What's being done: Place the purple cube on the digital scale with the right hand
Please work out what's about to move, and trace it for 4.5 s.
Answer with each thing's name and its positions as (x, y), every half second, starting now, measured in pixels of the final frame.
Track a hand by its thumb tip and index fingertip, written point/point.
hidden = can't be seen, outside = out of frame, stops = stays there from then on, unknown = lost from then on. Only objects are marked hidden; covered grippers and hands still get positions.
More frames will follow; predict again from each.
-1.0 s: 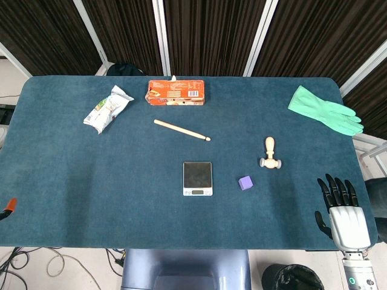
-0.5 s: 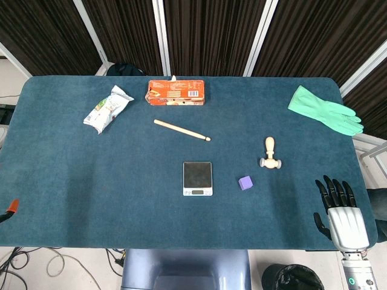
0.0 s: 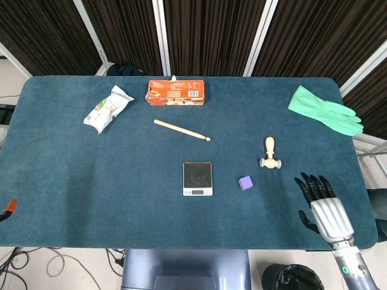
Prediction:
purple cube: (246, 183) (246, 183) (246, 183) (246, 183) (246, 183) (240, 182) (223, 178) (201, 178) (192, 178) (191, 178)
right robot hand: (301, 211)/(296, 179) (270, 197)/(260, 169) (253, 190)/(242, 170) (249, 189)/(241, 174) (249, 189)/(243, 176) (243, 188)/(238, 175) (227, 184)/(220, 171) (205, 184)/(198, 171) (205, 183)/(197, 165) (225, 182)/(214, 153)

